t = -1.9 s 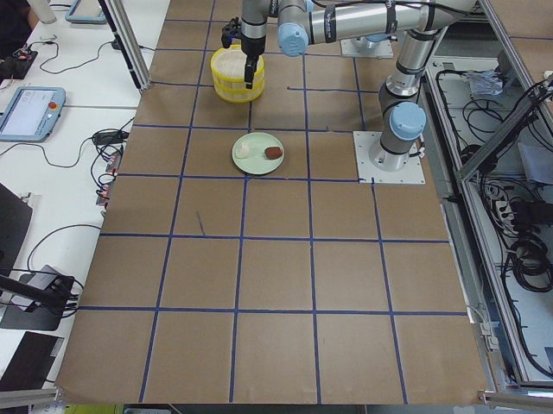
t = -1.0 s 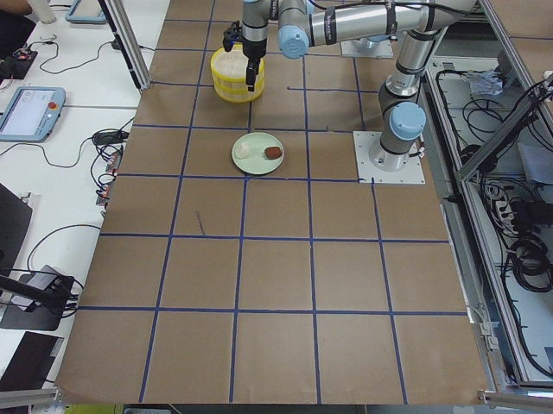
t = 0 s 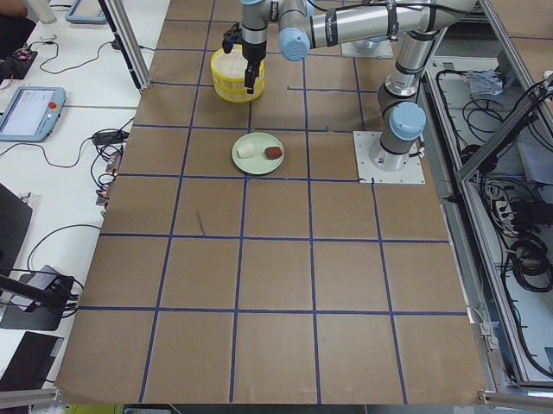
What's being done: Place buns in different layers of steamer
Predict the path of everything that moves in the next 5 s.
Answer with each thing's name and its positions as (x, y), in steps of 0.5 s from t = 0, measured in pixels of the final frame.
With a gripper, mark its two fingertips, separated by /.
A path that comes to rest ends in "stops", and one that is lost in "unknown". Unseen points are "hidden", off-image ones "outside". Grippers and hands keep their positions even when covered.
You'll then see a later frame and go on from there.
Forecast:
white bun: (246, 151) (248, 151) (249, 150) (248, 149) (242, 143) (236, 138) (233, 124) (231, 108) (228, 93) (231, 80) (235, 67)
yellow steamer layer: (238, 67) (238, 67) (238, 67) (238, 67) (238, 67) (238, 67) (238, 65) (239, 62) (240, 58) (242, 38) (244, 19)
left gripper: (250, 94)/(251, 87) (248, 116)/(249, 109) (246, 137)/(247, 131) (243, 152)/(244, 145) (239, 146)/(240, 140) (234, 140)/(235, 134) (232, 126)/(233, 120) (230, 110)/(231, 104) (228, 94)/(229, 88) (234, 86)/(234, 79) (239, 77)/(239, 70)

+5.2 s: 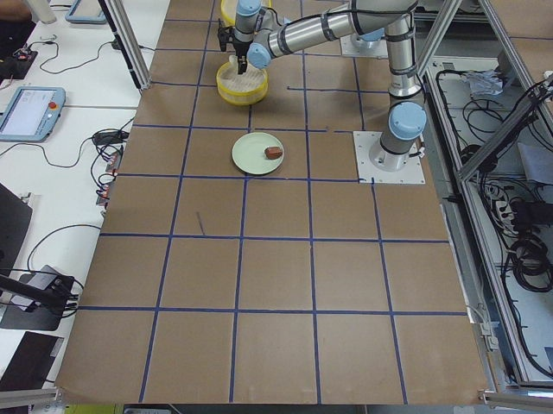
brown bun: (273, 153) (273, 153) (273, 153) (273, 153) (273, 153) (273, 153) (273, 153) (267, 147) (251, 132) (246, 100) (244, 83)
yellow steamer layer: (245, 10) (246, 10) (247, 10) (247, 19) (245, 35) (244, 52) (243, 62) (242, 66) stops
left gripper: (241, 73)/(241, 66) (235, 81)/(236, 74) (230, 89)/(231, 82) (235, 105)/(236, 97) (248, 129)/(249, 119) (262, 152)/(262, 141) (269, 163)/(269, 152) (263, 154)/(263, 145) (248, 134)/(249, 127) (241, 100)/(243, 94) (240, 84)/(241, 78)

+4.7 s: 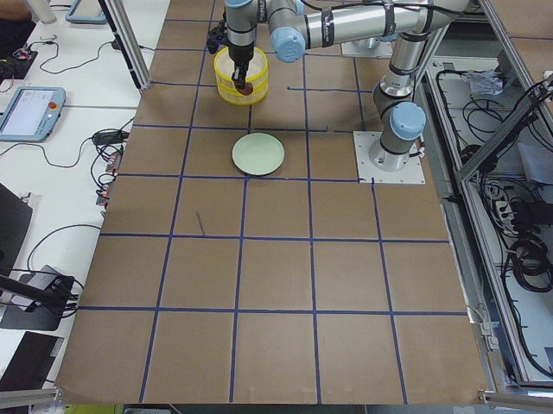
brown bun: (245, 88) (244, 81) (243, 75) (242, 62) (242, 48) (241, 53) (238, 60) (234, 66) (231, 73) stops
left gripper: (240, 88)/(242, 82) (240, 82)/(241, 76) (239, 75)/(241, 69) (239, 64)/(241, 58) (241, 51)/(242, 45) (241, 55)/(242, 49) (238, 66)/(239, 59) (234, 80)/(236, 71) (230, 93)/(232, 82) (240, 88)/(241, 77) (247, 82)/(248, 71)

